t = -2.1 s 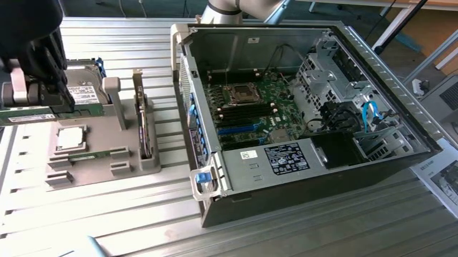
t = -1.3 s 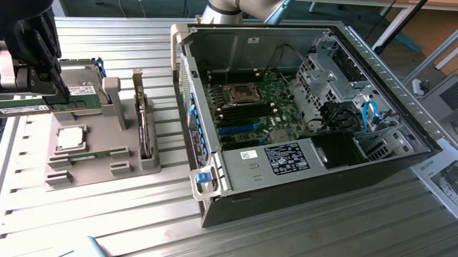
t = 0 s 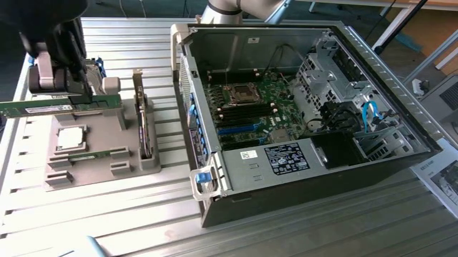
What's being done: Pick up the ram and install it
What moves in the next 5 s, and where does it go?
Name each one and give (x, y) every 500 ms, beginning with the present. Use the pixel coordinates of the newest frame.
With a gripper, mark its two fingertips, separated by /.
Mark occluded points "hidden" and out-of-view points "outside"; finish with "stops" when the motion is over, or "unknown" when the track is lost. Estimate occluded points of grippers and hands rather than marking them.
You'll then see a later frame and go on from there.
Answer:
green RAM stick: (60, 106) (76, 106) (96, 106) (120, 106) (143, 106) (170, 107) (200, 108) (216, 108) (232, 109) (250, 109) (268, 109)
gripper: (53, 104)/(53, 105) (65, 105)/(64, 106) (77, 107)/(77, 107) (99, 109)/(98, 110) (115, 111)/(115, 112) (141, 114)/(141, 115) (170, 118)/(170, 119) (185, 120)/(185, 121) (205, 123)/(204, 124) (229, 126)/(229, 127) (249, 129)/(250, 130)

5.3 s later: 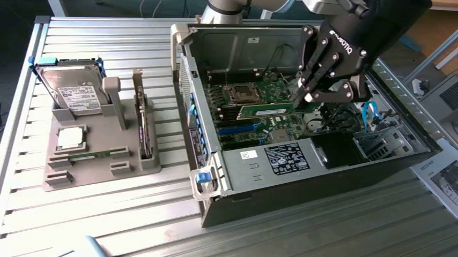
green RAM stick: (279, 109) (293, 109) (305, 110) (313, 110) stops
gripper: (258, 130)/(258, 131) (271, 131)/(271, 132) (287, 133)/(287, 134) (301, 135)/(301, 136) (305, 135)/(305, 136) stops

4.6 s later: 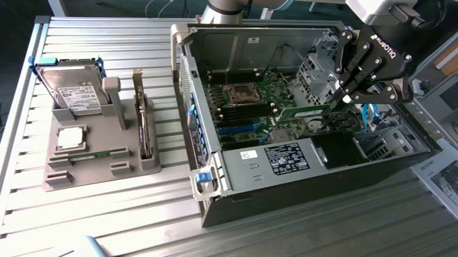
green RAM stick: (316, 111) (316, 110) (315, 108) (312, 104) (309, 101) (306, 97) (303, 92) (298, 84) (293, 82) (290, 80) (288, 78)
gripper: (308, 136)/(308, 137) (308, 136)/(308, 137) (307, 134)/(308, 135) (306, 132)/(307, 133) (304, 127)/(304, 128) (301, 121)/(301, 122) (299, 116)/(299, 117) (296, 109)/(296, 109) (291, 106)/(292, 107) stops

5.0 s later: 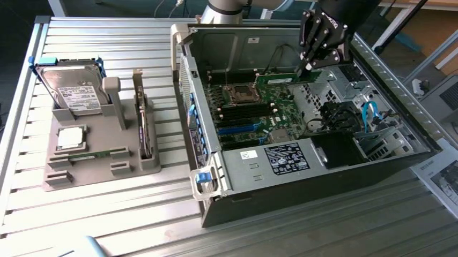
green RAM stick: (288, 78) (284, 74) (282, 72) (281, 74) (281, 75) (280, 74) (278, 73) (277, 72) (277, 72) (277, 72) (272, 72)
gripper: (288, 105)/(289, 106) (286, 100)/(286, 101) (285, 97)/(285, 98) (284, 100)/(284, 101) (283, 102)/(284, 103) (283, 102)/(283, 102) (282, 100)/(282, 100) stops

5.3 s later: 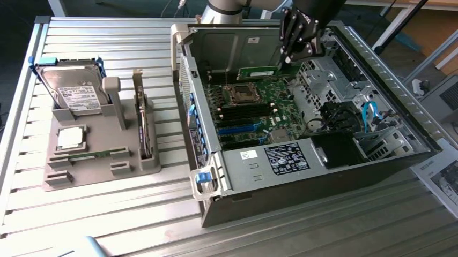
green RAM stick: (268, 71) (267, 74) (265, 77) (263, 82) (261, 87) (259, 91) (256, 95) (254, 99) (252, 102) stops
gripper: (275, 98)/(275, 99) (270, 100)/(271, 100) (268, 105)/(269, 106) (267, 110)/(267, 111) (266, 114)/(266, 115) (264, 120)/(265, 120) (263, 125)/(263, 125) (261, 128)/(261, 129) stops

